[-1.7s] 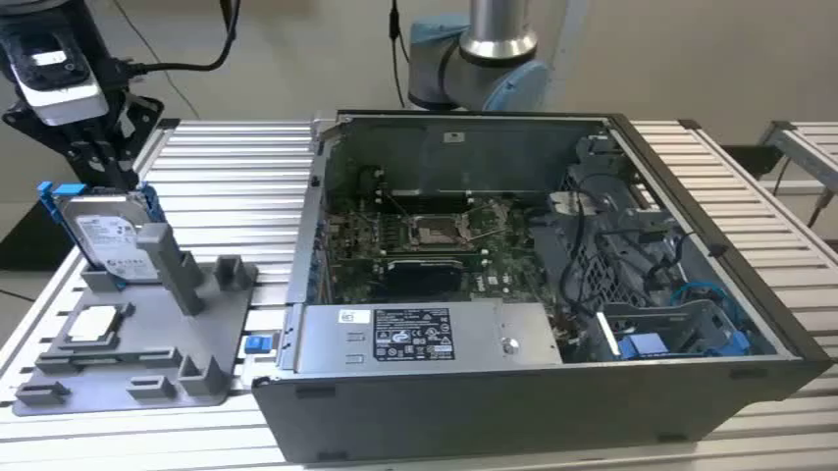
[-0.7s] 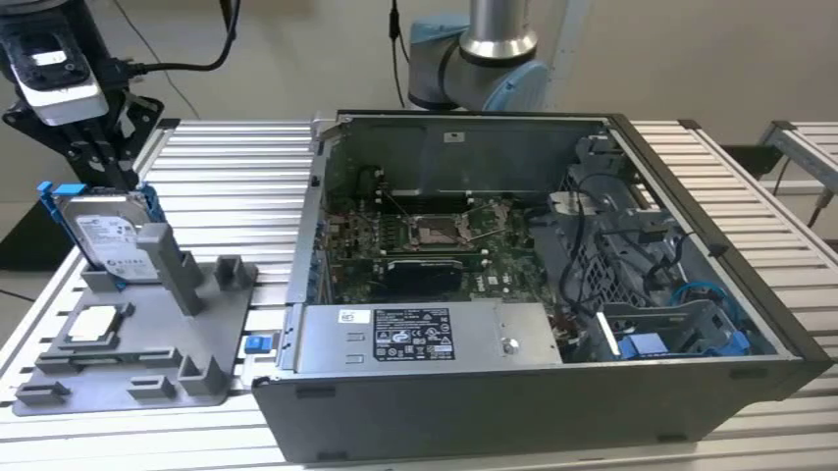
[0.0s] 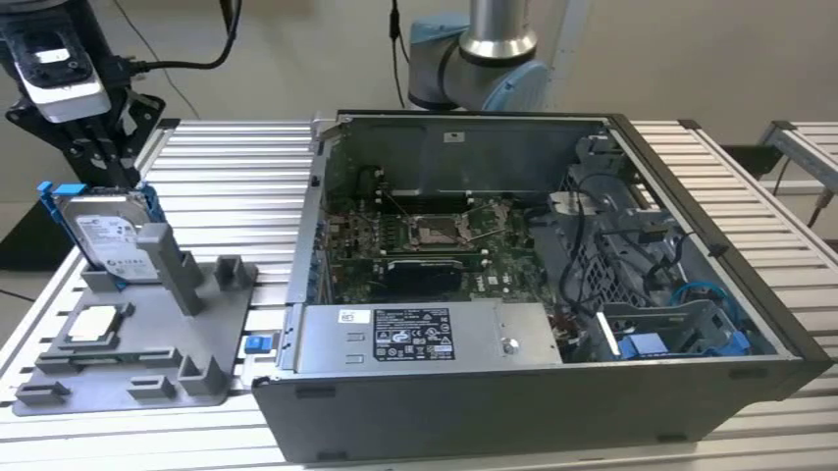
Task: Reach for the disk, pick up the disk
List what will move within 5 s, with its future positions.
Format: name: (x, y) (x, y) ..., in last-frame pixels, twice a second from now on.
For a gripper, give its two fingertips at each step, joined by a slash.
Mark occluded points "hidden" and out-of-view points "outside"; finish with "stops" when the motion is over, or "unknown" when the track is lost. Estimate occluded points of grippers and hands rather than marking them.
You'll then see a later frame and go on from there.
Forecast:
gripper: (135, 195)/(135, 195) (122, 191)/(122, 191) (101, 191)/(101, 191) (80, 191)/(80, 191) (65, 192)/(65, 192) stops

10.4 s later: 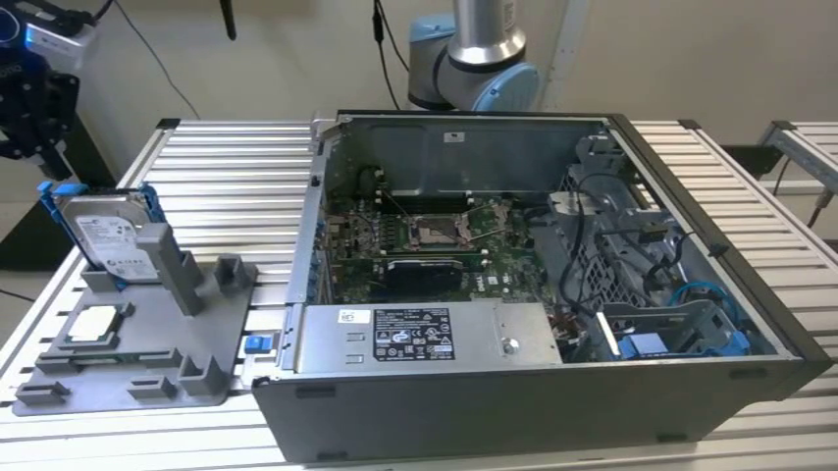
gripper: (63, 193)/(63, 193) (62, 193)/(62, 193) (62, 193)/(62, 193) (62, 194)/(62, 194) (62, 194)/(62, 194) (65, 195)/(65, 195) (65, 195)/(65, 195) (78, 161)/(36, 213) stops

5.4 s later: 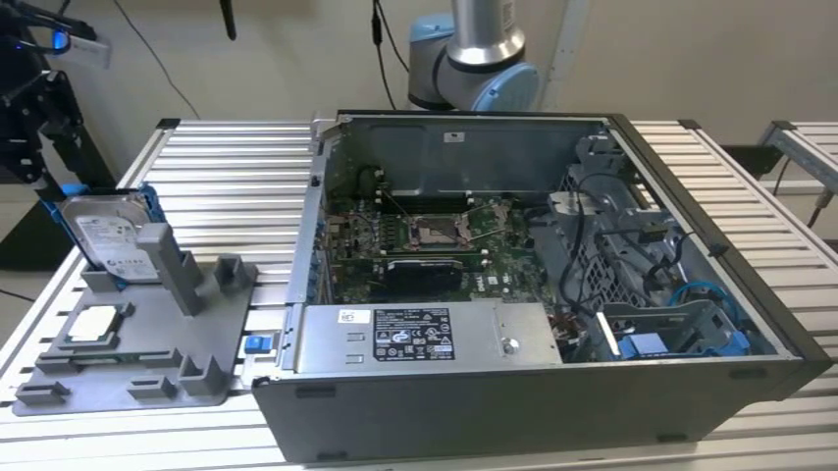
gripper: (83, 170)/(47, 221) (87, 176)/(53, 227) (91, 182)/(58, 233) (95, 188)/(62, 239) (99, 193)/(67, 245) (103, 199)/(72, 251) (107, 204)/(77, 255) (111, 208)/(81, 260) stops

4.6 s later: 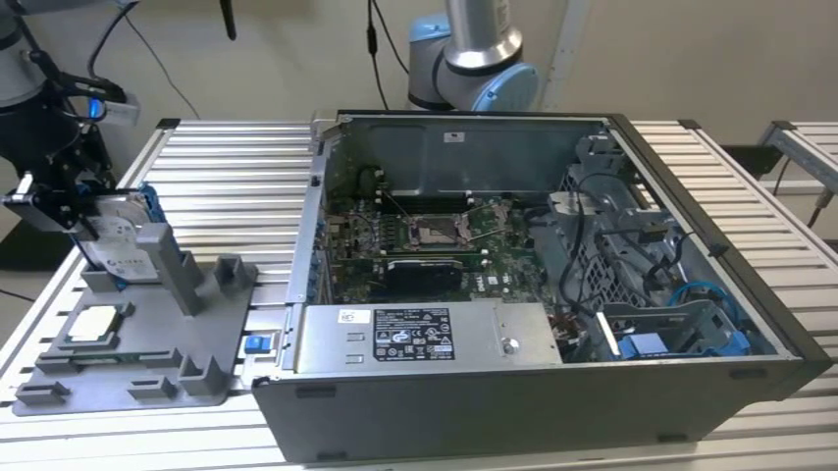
gripper: (112, 209)/(84, 260) (112, 209)/(83, 260) (115, 210)/(87, 262) (116, 211)/(88, 263) (116, 212)/(89, 264) (116, 213)/(89, 265) (116, 213)/(89, 265) (115, 212)/(88, 264) (114, 213)/(87, 265) (114, 213)/(87, 265) (107, 245)/(107, 245)

